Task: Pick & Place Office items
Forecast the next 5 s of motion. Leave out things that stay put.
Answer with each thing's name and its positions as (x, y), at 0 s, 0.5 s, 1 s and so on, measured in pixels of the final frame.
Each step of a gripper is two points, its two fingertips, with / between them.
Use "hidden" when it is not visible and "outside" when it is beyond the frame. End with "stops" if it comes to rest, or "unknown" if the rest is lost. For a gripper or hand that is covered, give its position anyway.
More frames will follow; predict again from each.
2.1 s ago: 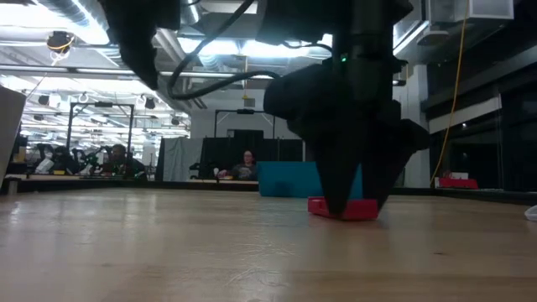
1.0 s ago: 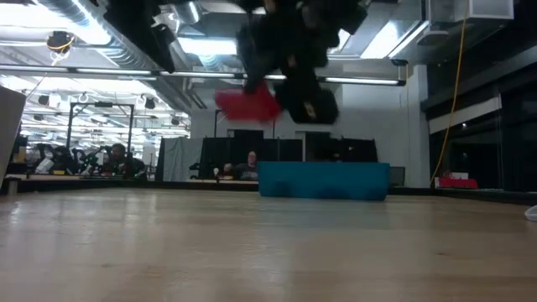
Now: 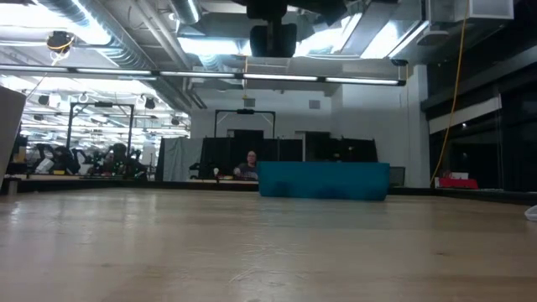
robot's right gripper: outside outside outside outside outside/(225, 14) outside/(225, 15) outside/(227, 11) outside/(224, 6) outside outside outside

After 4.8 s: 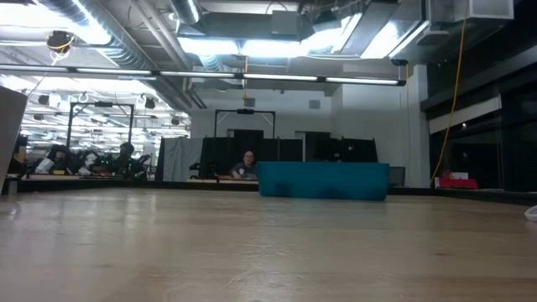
robot's left gripper: outside outside outside (139, 26)/outside (139, 53)/(127, 25) (136, 79)/(123, 56) (131, 75)/(117, 51) (141, 73)/(134, 50) stops
robot's right gripper: outside outside outside outside/(435, 29) (440, 54)/(421, 87) (442, 61)/(420, 86) (442, 61)/(420, 86) (440, 52)/(418, 78) stops

